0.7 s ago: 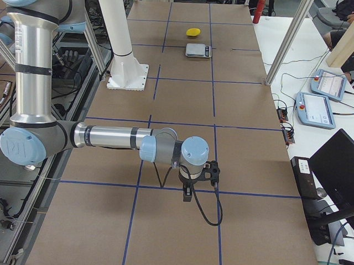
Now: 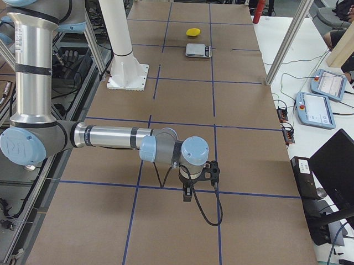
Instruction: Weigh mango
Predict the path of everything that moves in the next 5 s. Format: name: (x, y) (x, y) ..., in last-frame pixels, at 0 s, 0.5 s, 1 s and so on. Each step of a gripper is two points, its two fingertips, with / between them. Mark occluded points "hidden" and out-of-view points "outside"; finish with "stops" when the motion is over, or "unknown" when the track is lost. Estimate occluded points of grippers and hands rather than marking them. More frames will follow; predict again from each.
yellow mango: (193, 32) (193, 32) (193, 32) (193, 32) (193, 32) (193, 32) (193, 32) (193, 31) (197, 28) (201, 25) (200, 32)

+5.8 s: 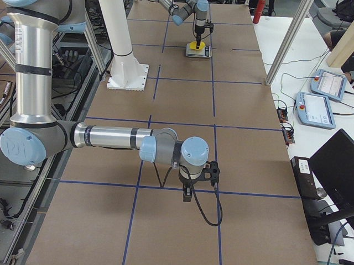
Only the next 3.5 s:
right gripper: (197, 49)/(198, 45) (202, 40)/(202, 36) (205, 34)/(205, 31) outside outside outside outside outside

